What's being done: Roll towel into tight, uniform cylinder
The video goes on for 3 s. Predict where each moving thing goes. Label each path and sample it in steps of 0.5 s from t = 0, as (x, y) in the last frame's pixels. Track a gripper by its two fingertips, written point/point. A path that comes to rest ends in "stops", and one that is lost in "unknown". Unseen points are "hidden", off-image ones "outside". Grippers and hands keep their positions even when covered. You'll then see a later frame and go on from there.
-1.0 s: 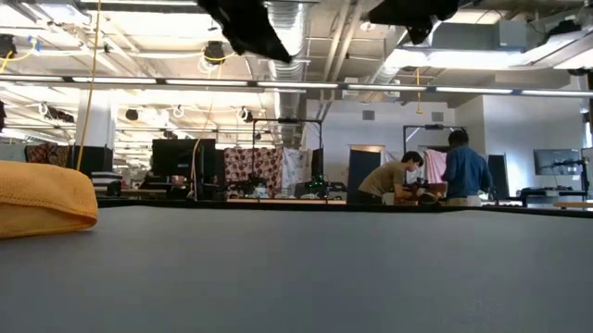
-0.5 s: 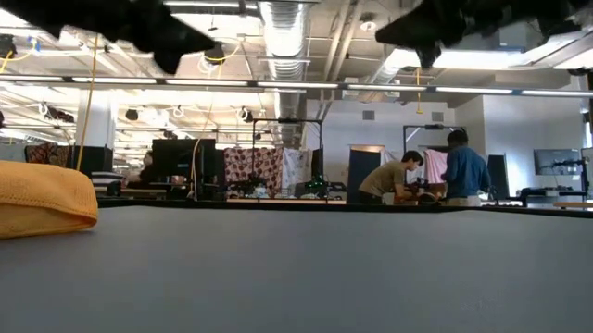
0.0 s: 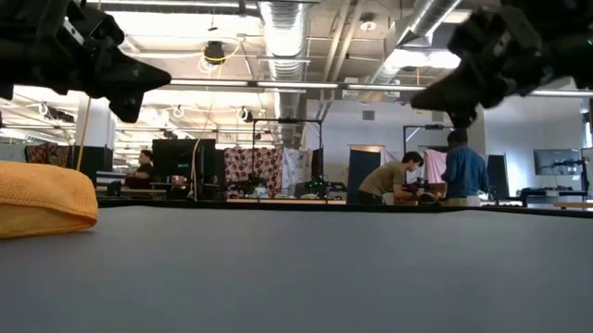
left gripper: (171, 80)/(170, 76) (161, 84)/(160, 80) (156, 91)/(155, 87) (156, 114)/(155, 111) (156, 129)/(155, 125) stops
right gripper: (410, 103)/(410, 99) (436, 129)/(436, 125) (464, 148)/(464, 144) (462, 141)/(462, 137) stops

